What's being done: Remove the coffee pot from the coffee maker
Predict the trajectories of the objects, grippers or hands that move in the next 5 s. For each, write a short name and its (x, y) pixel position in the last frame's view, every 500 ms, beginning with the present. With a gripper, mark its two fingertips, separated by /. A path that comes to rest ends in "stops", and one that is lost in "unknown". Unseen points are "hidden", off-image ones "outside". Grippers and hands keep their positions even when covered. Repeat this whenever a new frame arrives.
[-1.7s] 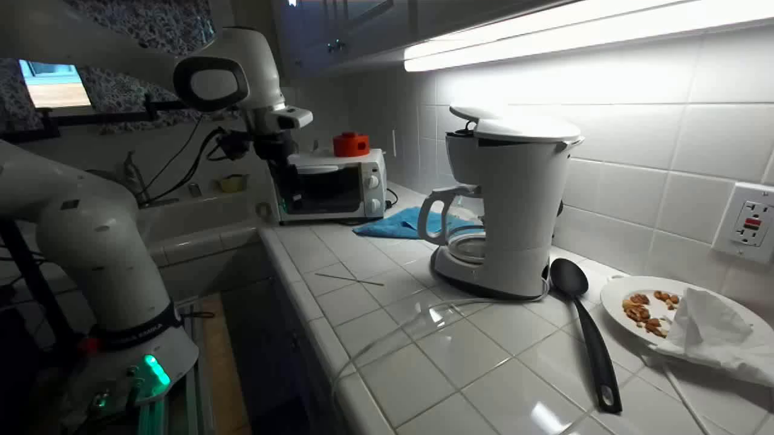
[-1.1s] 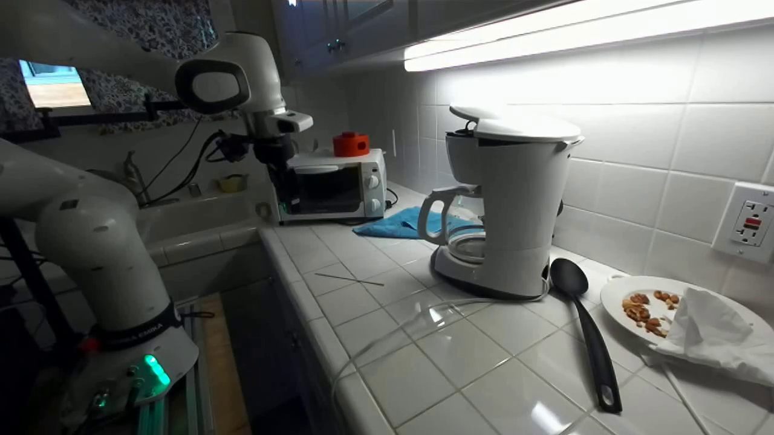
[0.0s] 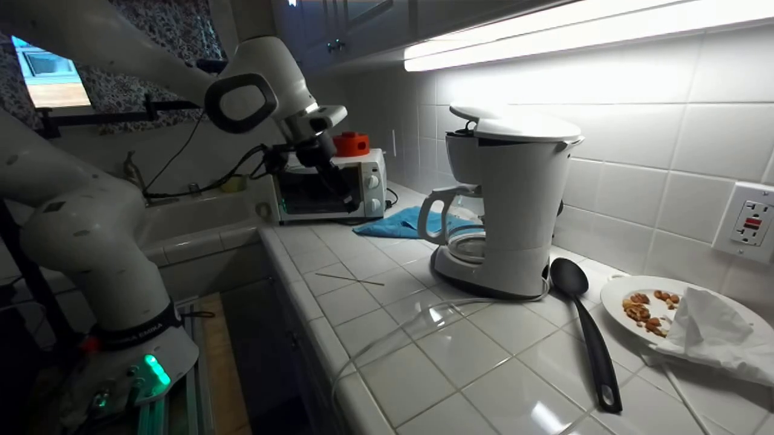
gripper: (352, 210)/(341, 200) (359, 211)/(349, 201) (388, 208)/(377, 197) (414, 212)/(402, 199) (434, 203)/(420, 192) (443, 201)/(432, 194) (440, 202)/(434, 198) (435, 202)/(431, 197) (425, 197)/(421, 189) (413, 198)/(410, 191) (417, 200)/(415, 185)

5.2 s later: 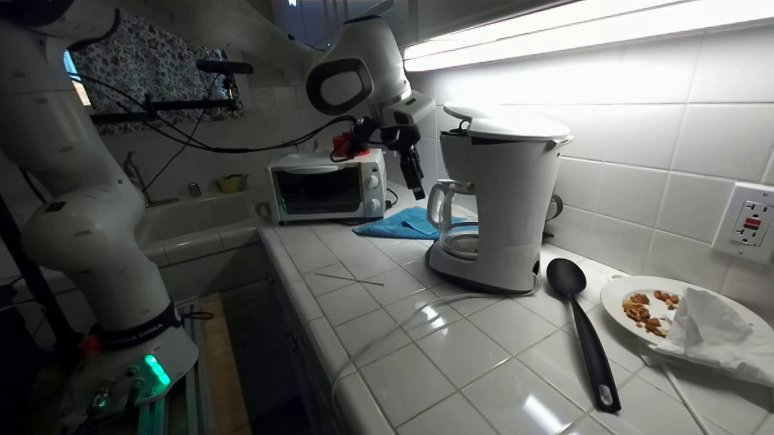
glass coffee pot with white handle: (458, 217) (458, 217) (460, 217) (460, 217) (460, 217) (460, 217) (460, 217) (458, 216) (450, 212) (442, 210) (431, 209)
gripper: (421, 198)/(420, 180) (432, 199)/(433, 179) (441, 198)/(442, 179) (442, 192)/(442, 183) (440, 193)/(441, 178) (441, 196)/(442, 184) (441, 194)/(441, 188) (436, 196)/(436, 189) (426, 189)/(427, 182) (414, 190)/(414, 183) (399, 192)/(399, 185)

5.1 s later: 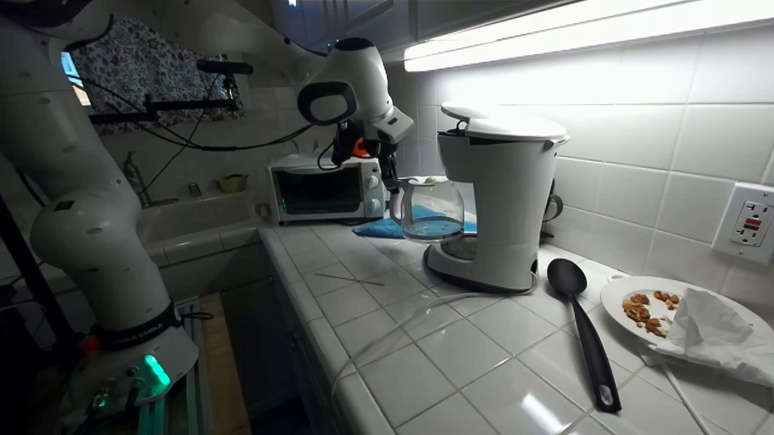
glass coffee pot with white handle: (428, 209) (420, 210) (415, 211) (406, 215) (400, 220) (397, 221) (395, 222) (393, 227) stops
gripper: (395, 193)/(395, 186) (386, 198)/(386, 191) (379, 203)/(379, 197) (371, 209)/(370, 202) (365, 213)/(364, 206) (363, 213)/(362, 207) (360, 212)/(360, 205) (356, 214)/(356, 203) (354, 216)/(355, 196) (364, 207)/(360, 189) (380, 207)/(368, 191)

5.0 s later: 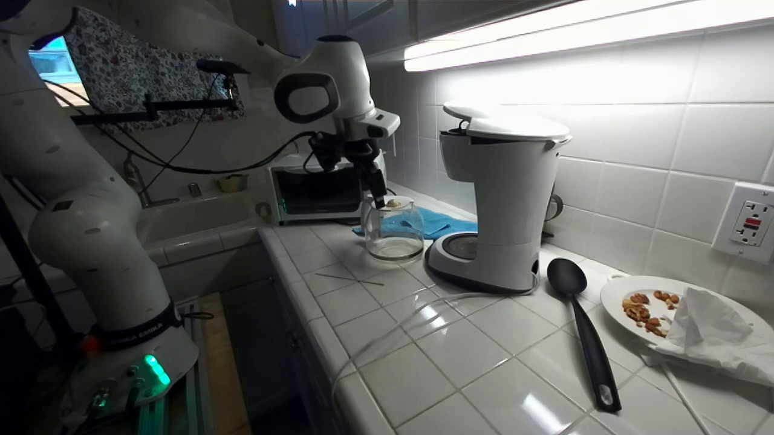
gripper: (380, 207)/(368, 191) (394, 204)/(375, 191) (402, 204)/(380, 193) (405, 205)/(383, 194) (407, 205)/(385, 192) (409, 208)/(386, 194) (408, 207)/(387, 194) (405, 202)/(395, 195) (400, 201)/(399, 200) (402, 202)/(395, 198) (402, 203)/(384, 191)

